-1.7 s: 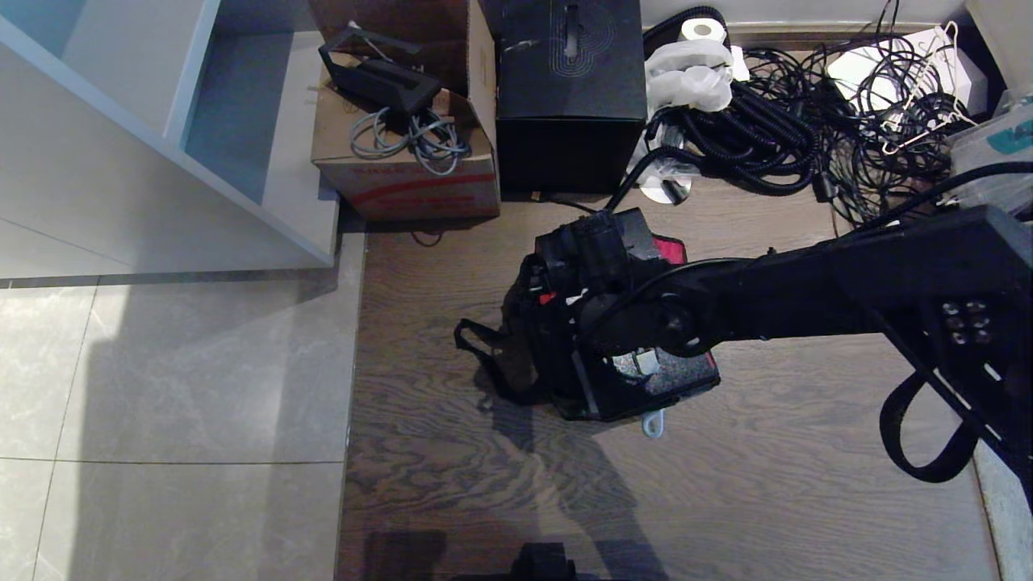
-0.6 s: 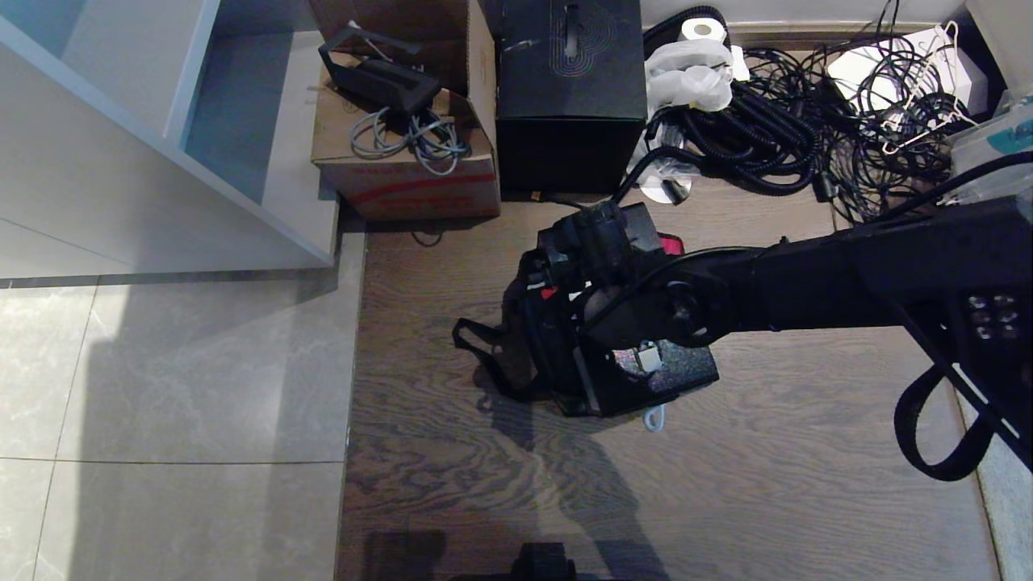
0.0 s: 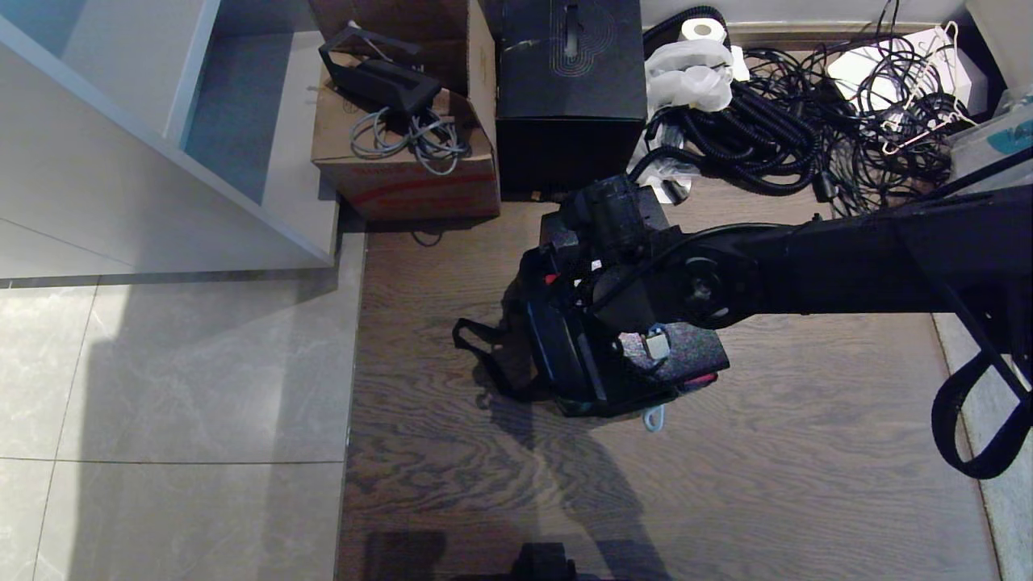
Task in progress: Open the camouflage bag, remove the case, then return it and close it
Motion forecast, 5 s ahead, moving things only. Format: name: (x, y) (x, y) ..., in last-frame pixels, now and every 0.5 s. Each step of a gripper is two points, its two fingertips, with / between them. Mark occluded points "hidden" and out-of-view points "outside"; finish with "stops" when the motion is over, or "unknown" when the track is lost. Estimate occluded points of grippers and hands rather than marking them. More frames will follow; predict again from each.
camouflage bag: (594, 329) (593, 329) (592, 329) (594, 335) (596, 344) (596, 346) (596, 351) (592, 356) (587, 353) (586, 355) (579, 361)
black case with handle: (628, 297) (616, 297) (607, 308) (607, 319) (602, 336) (601, 340) (608, 346) (605, 358) (599, 345) (590, 351) (579, 361)
robot's right gripper: (647, 257)/(656, 254) (635, 257)/(644, 254) (621, 279)/(629, 276) (622, 296)/(631, 293) (614, 313)/(622, 310) (607, 318)/(615, 315) (619, 321)/(628, 317) (613, 326)/(622, 323) (610, 316)/(619, 312) (598, 325)/(606, 322) (582, 339)/(596, 334)

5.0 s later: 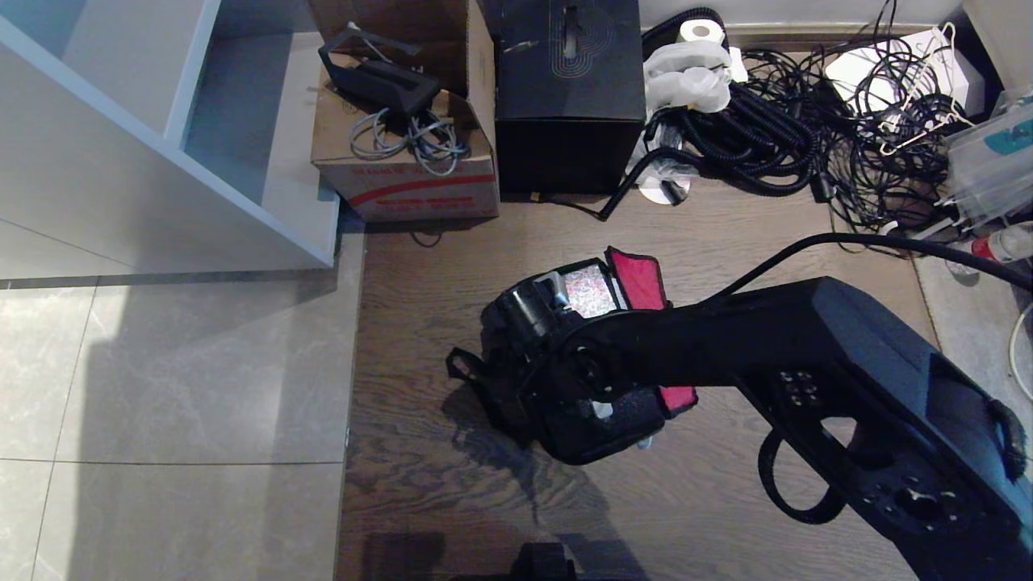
robot's right gripper: (582, 339)/(596, 334) (566, 357)/(613, 338) (619, 410)/(688, 400) (694, 393)/(758, 435) (706, 388)/(763, 437) (756, 422)/(782, 443) (900, 477)/(902, 477) outside outside stops

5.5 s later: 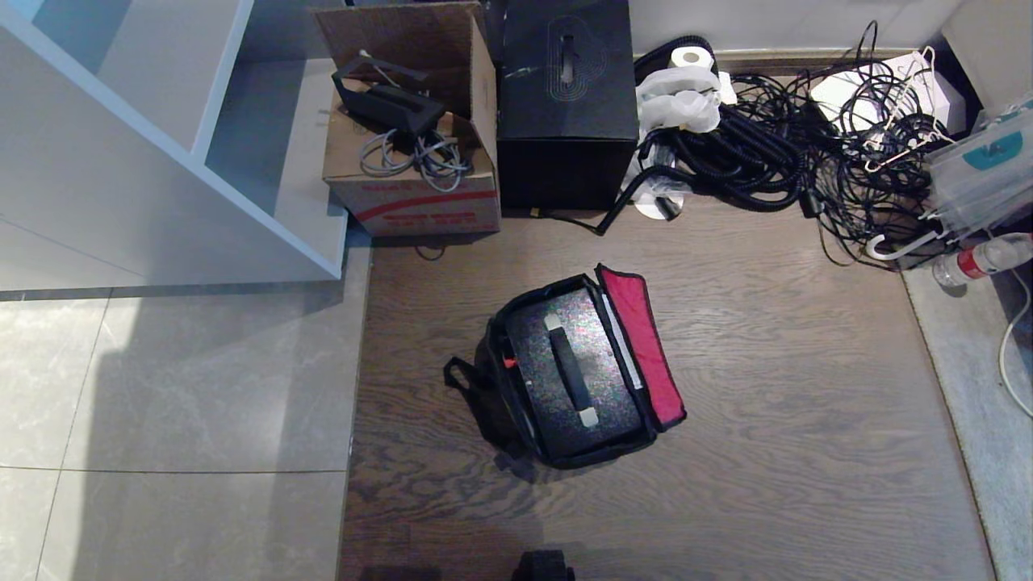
camouflage bag: (576, 373) (576, 373) (577, 382) (578, 392) stops
black case with handle: (571, 373) (571, 373) (572, 382) (573, 392) stops
robot's right gripper: outside outside outside outside outside outside (933, 474)/(934, 474) (736, 345)/(755, 345) (652, 382)/(687, 368) (640, 399)/(689, 379) (622, 407)/(674, 386)

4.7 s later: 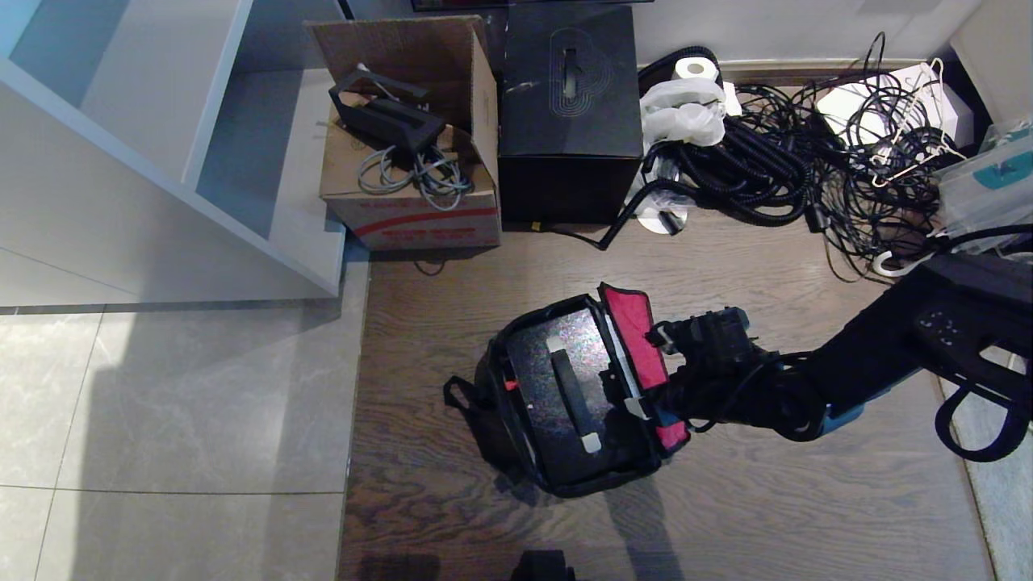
camouflage bag: (578, 397) (578, 397) (578, 397) (580, 393) (589, 374) (599, 360) stops
black case with handle: (573, 397) (573, 397) (573, 397) (576, 393) (588, 372) (599, 356) stops
robot's right gripper: (628, 407)/(679, 385) (625, 407)/(679, 386) (634, 409)/(667, 396) (656, 386)/(657, 385) (669, 340)/(670, 339) (668, 315)/(674, 312) (656, 330)/(692, 321) (651, 319)/(697, 340) (707, 295)/(726, 347) (714, 299)/(724, 353) (703, 326)/(724, 378)

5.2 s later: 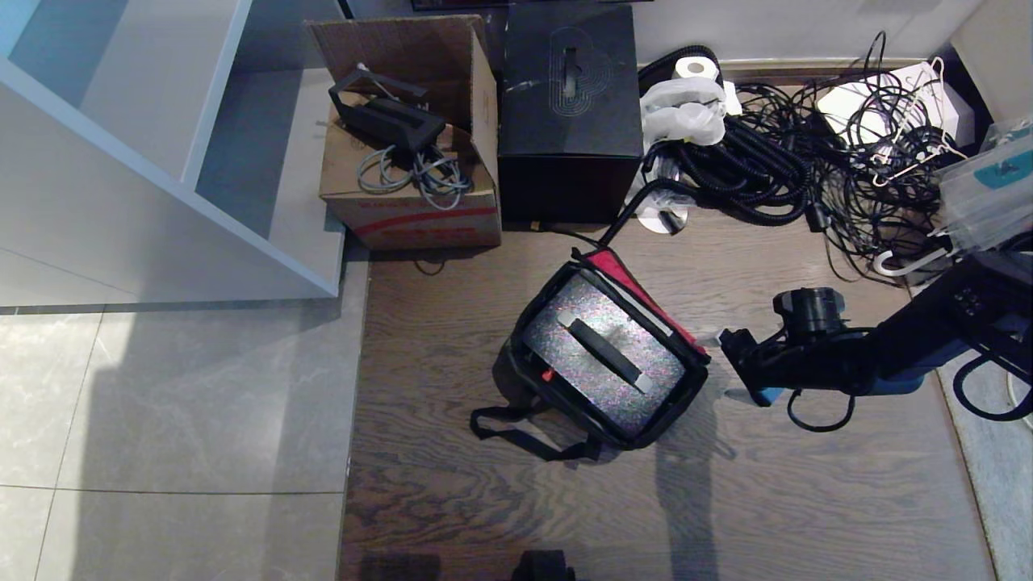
camouflage bag: (602, 358) (602, 358) (602, 358) (602, 358) (605, 357) (616, 340) (609, 345) (600, 352) stops
robot's right gripper: (697, 344)/(729, 391) (697, 315)/(719, 364) (691, 316)/(709, 366) (693, 328)/(703, 354) (710, 329)/(711, 331) (706, 317)/(707, 318) (657, 321)/(681, 340) (624, 399)/(666, 429) (693, 406)/(723, 432) (906, 531)/(907, 531) outside

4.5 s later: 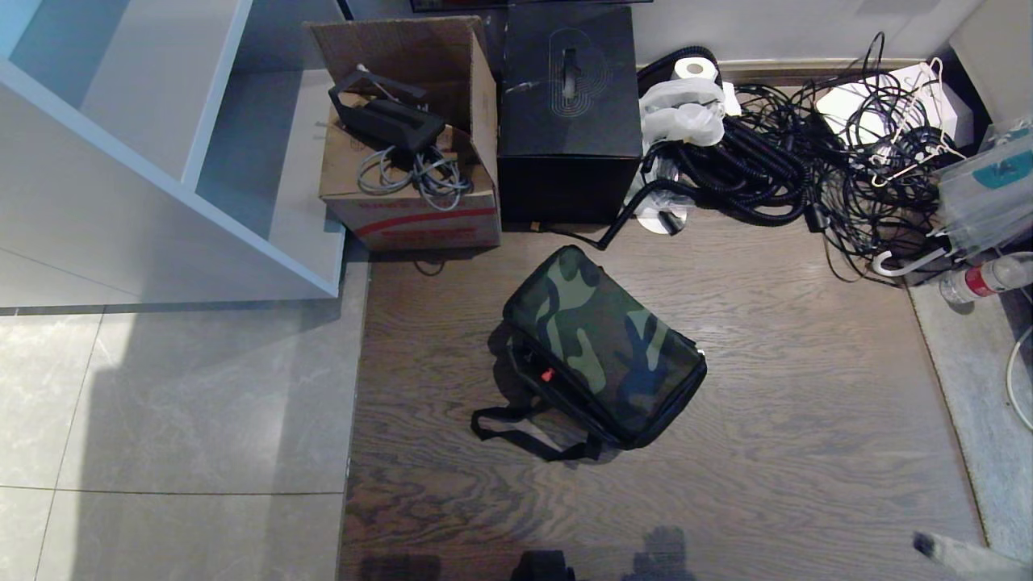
camouflage bag: (600, 352) (600, 352) (600, 352) (600, 352) (600, 352) (598, 363) (594, 382) (591, 403) (588, 427) (587, 449) (587, 470)
robot's right gripper: (921, 543)/(922, 543) outside outside outside stops

